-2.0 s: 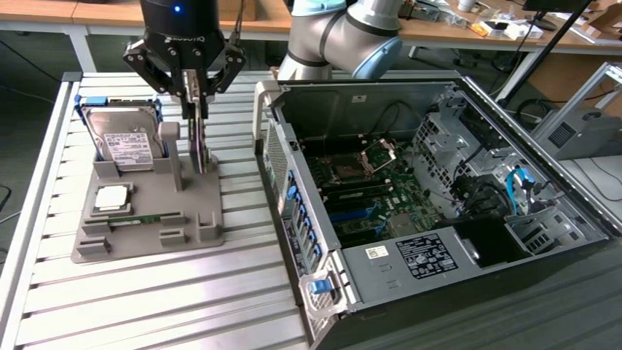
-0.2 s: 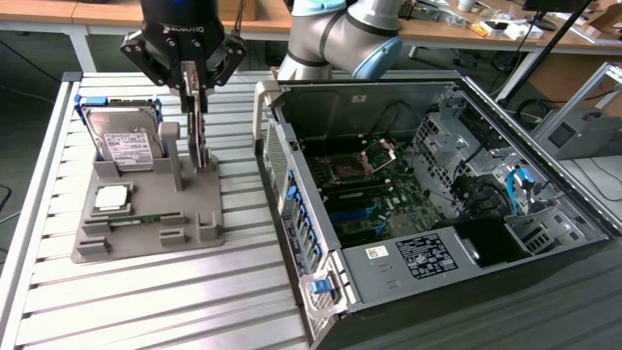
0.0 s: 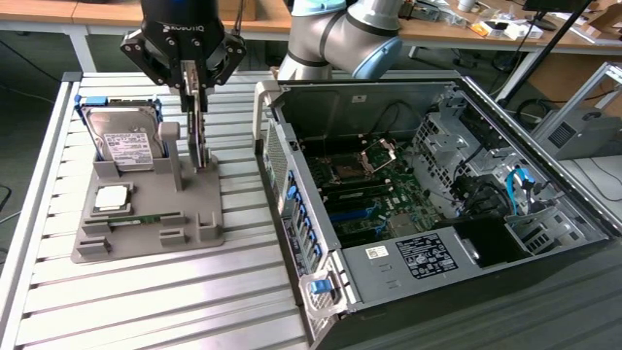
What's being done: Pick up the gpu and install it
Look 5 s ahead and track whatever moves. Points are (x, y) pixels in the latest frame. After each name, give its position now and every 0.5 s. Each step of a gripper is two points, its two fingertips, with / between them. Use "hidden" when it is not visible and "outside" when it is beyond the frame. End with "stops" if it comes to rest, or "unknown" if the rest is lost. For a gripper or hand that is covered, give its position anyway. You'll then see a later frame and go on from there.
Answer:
graphics card: (195, 117) (195, 116) (195, 116) (195, 116) (195, 116) (195, 114) (195, 111) (194, 107) (194, 103) (193, 99) (193, 95)
gripper: (202, 107)/(188, 108) (202, 107)/(188, 107) (202, 107)/(188, 107) (202, 107)/(188, 107) (202, 107)/(188, 107) (201, 106)/(188, 106) (201, 102)/(187, 102) (201, 99)/(187, 99) (201, 95)/(186, 95) (200, 91)/(186, 91) (200, 88)/(186, 88)

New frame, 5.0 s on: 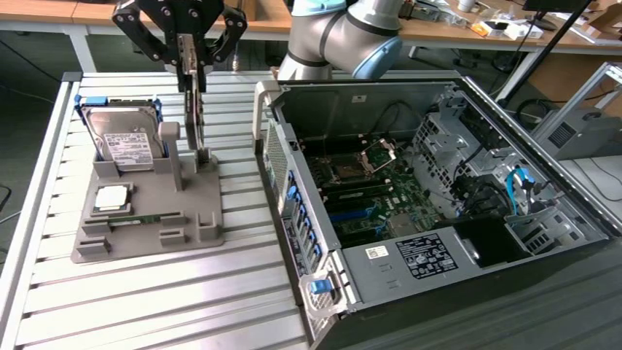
graphics card: (193, 95) (193, 91) (192, 90) (192, 90) (197, 90) (201, 90) (206, 90) (210, 90) (214, 90) (218, 90) (226, 90)
gripper: (200, 88)/(186, 88) (200, 84)/(185, 84) (200, 82)/(185, 82) (200, 82)/(185, 82) (203, 83)/(188, 83) (208, 83)/(194, 83) (212, 83)/(197, 83) (216, 83)/(201, 83) (220, 83)/(205, 83) (224, 83)/(209, 83) (230, 83)/(216, 83)

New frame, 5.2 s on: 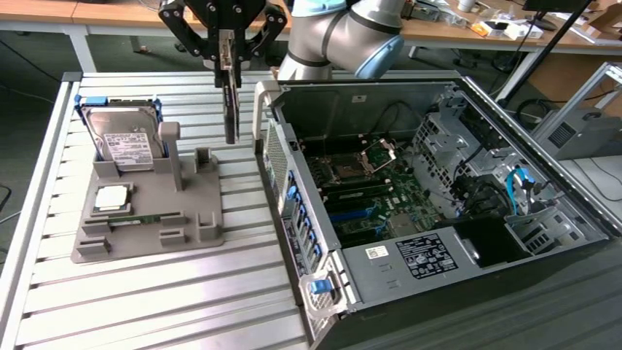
graphics card: (229, 90) (235, 90) (242, 90) (246, 91) (250, 91) (254, 91) (258, 92) (262, 92) (265, 92) (269, 92) (272, 92)
gripper: (235, 83)/(221, 83) (241, 83)/(227, 83) (247, 83)/(233, 83) (250, 83)/(236, 83) (254, 84)/(241, 84) (257, 84)/(244, 84) (261, 85)/(247, 85) (264, 85)/(251, 85) (267, 85)/(253, 85) (271, 85)/(257, 85) (274, 85)/(261, 85)

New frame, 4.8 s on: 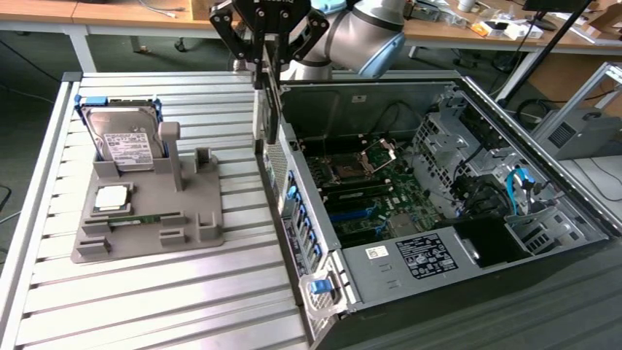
graphics card: (271, 92) (274, 92) (277, 92) (281, 92) (285, 93) (288, 93) (291, 93) (294, 94) (297, 94) (300, 94) (302, 94)
gripper: (273, 85)/(260, 85) (276, 85)/(263, 85) (279, 85)/(265, 85) (282, 85)/(269, 85) (286, 85)/(273, 85) (289, 85)/(276, 85) (291, 85)/(278, 85) (294, 85)/(282, 85) (297, 85)/(284, 85) (300, 85)/(287, 85) (302, 85)/(290, 85)

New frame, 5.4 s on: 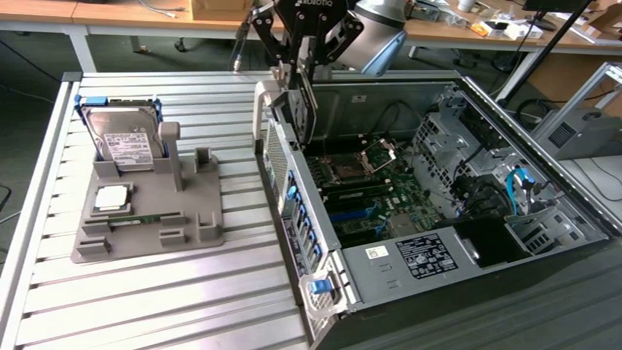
graphics card: (304, 94) (306, 94) (308, 94) (310, 94) (311, 94) (313, 94) (315, 94) (317, 94) (319, 95) stops
gripper: (304, 85)/(291, 85) (306, 85)/(293, 85) (307, 85)/(295, 85) (309, 85)/(297, 85) (311, 85)/(298, 85) (312, 85)/(300, 85) (314, 85)/(302, 85) (316, 85)/(303, 85) (317, 85)/(305, 85) stops

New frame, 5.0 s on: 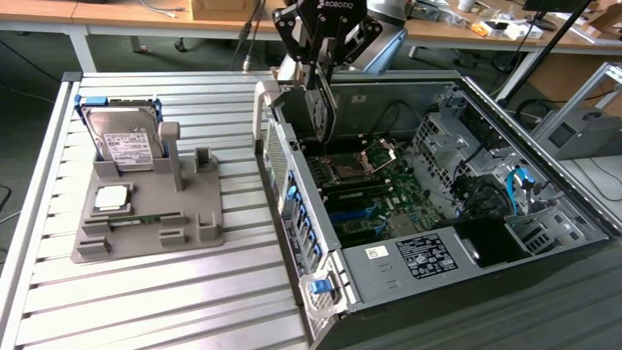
graphics card: (323, 95) (326, 96) (330, 96) (334, 97) (336, 98) (338, 98) (341, 99) (345, 100) (348, 101) (351, 101) (354, 102)
gripper: (321, 86)/(309, 86) (325, 87)/(313, 87) (329, 88)/(318, 88) (333, 89)/(321, 89) (334, 90)/(323, 90) (336, 90)/(325, 90) (339, 91)/(328, 91) (343, 92)/(331, 92) (346, 92)/(334, 92) (349, 93)/(338, 93) (351, 94)/(340, 94)

